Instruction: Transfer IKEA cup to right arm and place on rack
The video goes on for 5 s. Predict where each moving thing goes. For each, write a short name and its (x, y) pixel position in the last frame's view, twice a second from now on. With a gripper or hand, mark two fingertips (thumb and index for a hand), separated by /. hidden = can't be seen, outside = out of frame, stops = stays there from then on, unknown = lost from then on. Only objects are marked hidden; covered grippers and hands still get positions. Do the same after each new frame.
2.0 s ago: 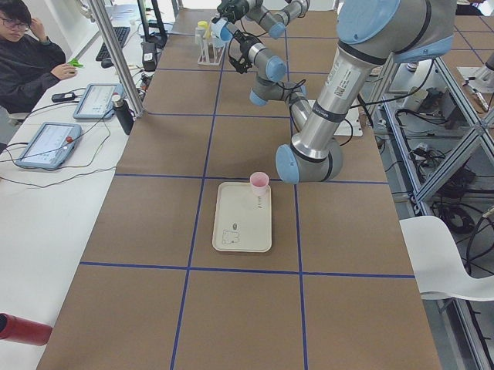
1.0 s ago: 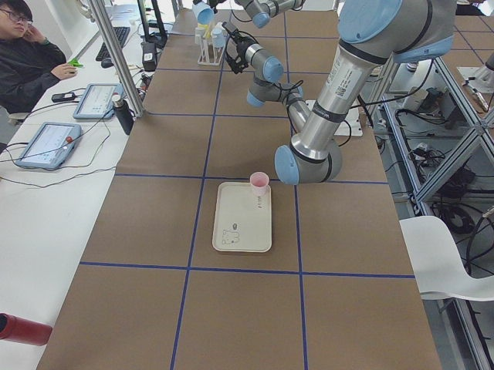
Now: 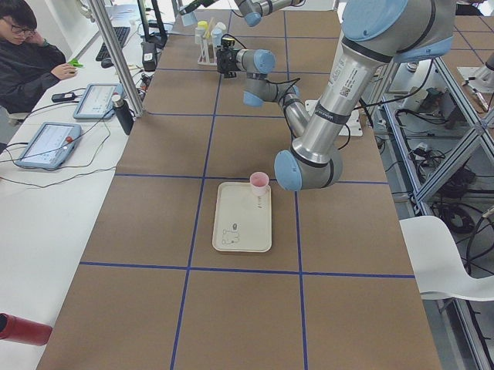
light blue cup: (188, 16) (190, 20) (192, 24) (194, 27) (195, 30) (196, 32) (197, 39) stops
human hand on the left: (28, 35)/(25, 32) (28, 36)/(26, 32) (29, 36)/(26, 33) (29, 37)/(27, 33) (29, 37)/(27, 33) (29, 37)/(27, 33) (29, 38)/(27, 34) (32, 34)/(30, 29) (36, 26)/(36, 21) (40, 19)/(42, 12) (41, 16)/(43, 9)
robot's left gripper: (220, 69)/(219, 48) (223, 76)/(223, 55) (223, 77)/(223, 56) (223, 77)/(223, 56) (223, 77)/(223, 56) (223, 77)/(223, 55) (224, 76)/(223, 55) (224, 76)/(224, 54) (223, 90)/(225, 69) (225, 124)/(229, 105) (239, 163)/(246, 145)
robot's right gripper: (182, 15)/(185, 12) (180, 19)/(184, 13) (182, 24)/(186, 17) (186, 28)/(190, 21) (189, 31)/(192, 24) (190, 33)/(193, 26) (191, 35)/(195, 26) (192, 34)/(195, 25) (196, 27)/(199, 19) (206, 25)/(207, 20) (210, 26)/(213, 28)

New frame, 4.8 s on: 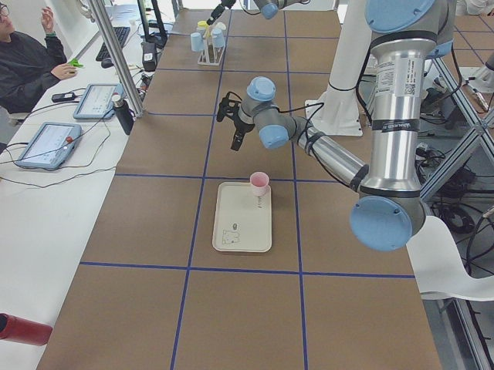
pink cup: (259, 183) (259, 183) (259, 183) (259, 183) (259, 183) (260, 183) (260, 183) (261, 183) (238, 149) (214, 115) (199, 90)
human hand on the left: (42, 15)/(46, 8) (40, 17)/(40, 11) (37, 19)/(35, 15) (34, 21)/(29, 18) (29, 27)/(27, 23) (27, 29)/(26, 24) (28, 28)/(25, 23) (29, 26)/(25, 22) (29, 26)/(25, 22) (29, 26)/(25, 21) (35, 26)/(31, 21)
robot's left gripper: (232, 147)/(238, 128) (243, 179)/(251, 162) (245, 193)/(252, 176) (246, 196)/(253, 179) (250, 195)/(257, 179) (252, 193)/(256, 183) (254, 191)/(257, 185) (258, 186)/(258, 186) (245, 172)/(245, 171) (216, 126)/(216, 126) (202, 93)/(202, 92)
robot's right gripper: (208, 26)/(210, 25) (212, 27)/(215, 30) (214, 29)/(216, 33) (214, 29)/(217, 34) (214, 29)/(217, 34) (214, 29)/(217, 34) (214, 29)/(216, 34) (214, 29)/(217, 33) (214, 28)/(217, 33) (214, 26)/(217, 32) (216, 27)/(220, 37)

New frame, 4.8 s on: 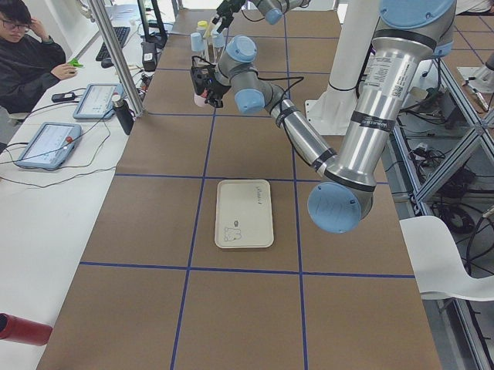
pink cup: (201, 96) (196, 83) (192, 69) (203, 60) (214, 52) (223, 44) (225, 43) stops
human hand on the left: (29, 25)/(25, 21) (42, 27)/(39, 21) (54, 28)/(52, 21) (50, 24)/(49, 17) (46, 19)/(46, 13) (43, 15)/(43, 9) (43, 14)/(44, 7) stops
robot's left gripper: (207, 104)/(207, 103) (199, 86)/(199, 85) (199, 77)/(199, 77) (212, 60)/(212, 60) (223, 54)/(222, 54) (229, 51)/(229, 50) (230, 48)/(230, 47) (232, 47)/(232, 47) (234, 45)/(234, 45) (237, 47)/(233, 44) (242, 53)/(232, 41)
robot's right gripper: (214, 25)/(218, 33) (218, 29)/(223, 40) (219, 30)/(223, 44) (221, 33)/(225, 49) (222, 30)/(226, 47) (222, 29)/(226, 47) (222, 30)/(226, 48) (222, 30)/(226, 48) (222, 30)/(226, 48) (221, 36)/(224, 48) (219, 34)/(221, 46)

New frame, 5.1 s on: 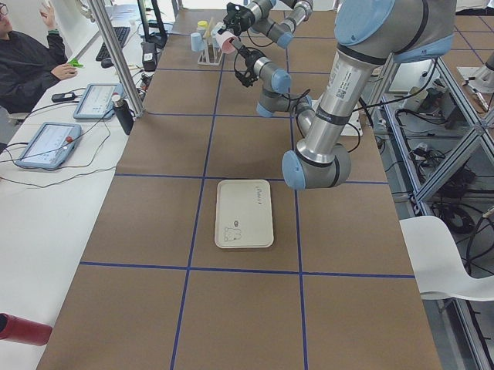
pink cup: (227, 42) (218, 34) (210, 26) (207, 22) (212, 22) (214, 26) (215, 30) (216, 32) (216, 34) (217, 37) (217, 40)
human hand on the left: (41, 13)/(42, 4) (41, 13)/(42, 5) (40, 13)/(41, 6) (38, 15)/(37, 9) (32, 18)/(29, 14) (28, 22)/(25, 18) (26, 26)/(22, 21) (26, 25)/(23, 21) (26, 26)/(23, 21) (27, 28)/(24, 23) (27, 30)/(24, 24)
robot's left gripper: (242, 54)/(232, 41) (241, 55)/(232, 42) (238, 58)/(233, 41) (236, 66)/(232, 48) (237, 68)/(232, 49) (237, 67)/(233, 49) (237, 68)/(233, 49) (237, 71)/(233, 53) (237, 73)/(233, 55) stops
robot's right gripper: (218, 33)/(220, 45) (203, 13)/(205, 26) (200, 18)/(202, 25) (201, 15)/(204, 14) (207, 20)/(212, 15) (210, 26)/(215, 20) (209, 30)/(214, 23) (209, 31)/(214, 24) (209, 32)/(214, 25) (210, 35)/(215, 27) (210, 36)/(215, 29)

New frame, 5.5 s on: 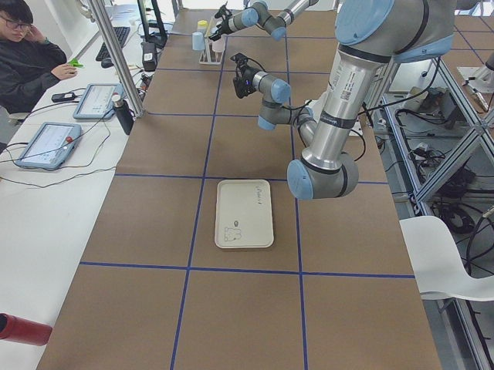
robot's left gripper: (237, 76)/(232, 58) (237, 74)/(233, 56) (226, 88)/(225, 67) (205, 118)/(210, 97) (181, 151)/(193, 134) (163, 183)/(181, 168) (160, 217)/(181, 202) (168, 235)/(187, 218) (179, 251)/(198, 232) (195, 251)/(212, 229) (195, 251)/(211, 228)
robot's right gripper: (210, 39)/(217, 28) (211, 32)/(217, 22) (217, 14)/(220, 4) (228, 4)/outside (232, 5)/outside (235, 6)/outside (238, 8)/(238, 2) (242, 8)/(242, 1) (245, 9)/(246, 3) (248, 8)/(249, 3) (250, 7)/(250, 2)

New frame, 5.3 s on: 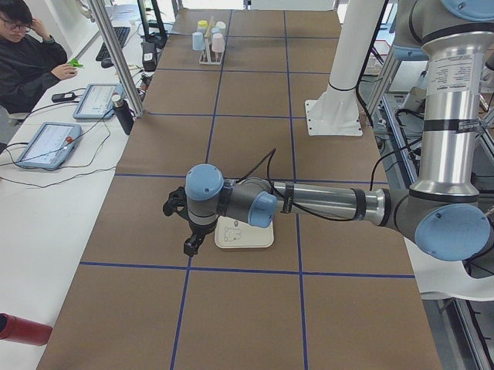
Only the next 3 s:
human hand on the left: (30, 25)/(27, 21) (38, 23)/(35, 18) (43, 20)/(42, 14) (44, 19)/(45, 12) (46, 21)/(46, 14) stops
robot's left gripper: (195, 251)/(211, 229) (193, 255)/(209, 232) (197, 269)/(212, 245) (203, 266)/(215, 241) (200, 263)/(212, 238) stops

